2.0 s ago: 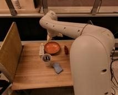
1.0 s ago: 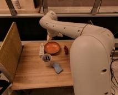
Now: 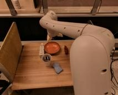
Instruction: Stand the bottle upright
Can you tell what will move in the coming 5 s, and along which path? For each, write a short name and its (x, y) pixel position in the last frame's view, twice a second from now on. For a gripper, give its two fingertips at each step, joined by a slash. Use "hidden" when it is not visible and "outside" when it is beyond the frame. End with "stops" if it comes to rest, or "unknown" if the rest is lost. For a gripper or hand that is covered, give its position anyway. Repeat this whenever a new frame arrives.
robot's right gripper: (49, 42)/(61, 37) (43, 39)/(54, 33) (39, 38)/(48, 31) (38, 39)/(48, 35) (35, 35)/(46, 34) (35, 38)/(45, 33) (36, 41)/(45, 36) (36, 42)/(45, 37) (35, 45)/(44, 40) (36, 47)/(45, 42) (36, 49)/(45, 45)

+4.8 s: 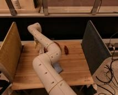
robot's right gripper: (37, 49)/(46, 44) (34, 48)/(43, 43) (35, 50)/(43, 45) (36, 51)/(44, 45) (36, 52)/(44, 47) (35, 52)/(43, 47) (34, 49)/(42, 44) (34, 49)/(42, 44) (38, 48)/(46, 42) (38, 50)/(46, 45) (36, 50)/(44, 45)

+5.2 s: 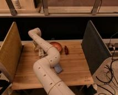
white bottle: (41, 51) (42, 51) (42, 50) (43, 46) (45, 45) (45, 45) hidden hidden hidden hidden hidden
robot's right gripper: (35, 50)/(43, 46) (38, 50)/(41, 48) (39, 47)/(40, 46) (40, 40)/(40, 40) (41, 40)/(42, 40) (41, 41)/(42, 41) (41, 41)/(42, 41) (42, 41)/(42, 41) (42, 41)/(42, 41) (36, 40)/(37, 39) (28, 38)/(29, 37)

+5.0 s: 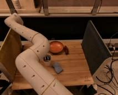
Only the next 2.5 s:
robot's right gripper: (28, 38)/(29, 37) (46, 30)/(46, 29) (47, 29)/(48, 29) (50, 34)/(51, 34) (50, 35)/(51, 35) (51, 35)/(51, 35)

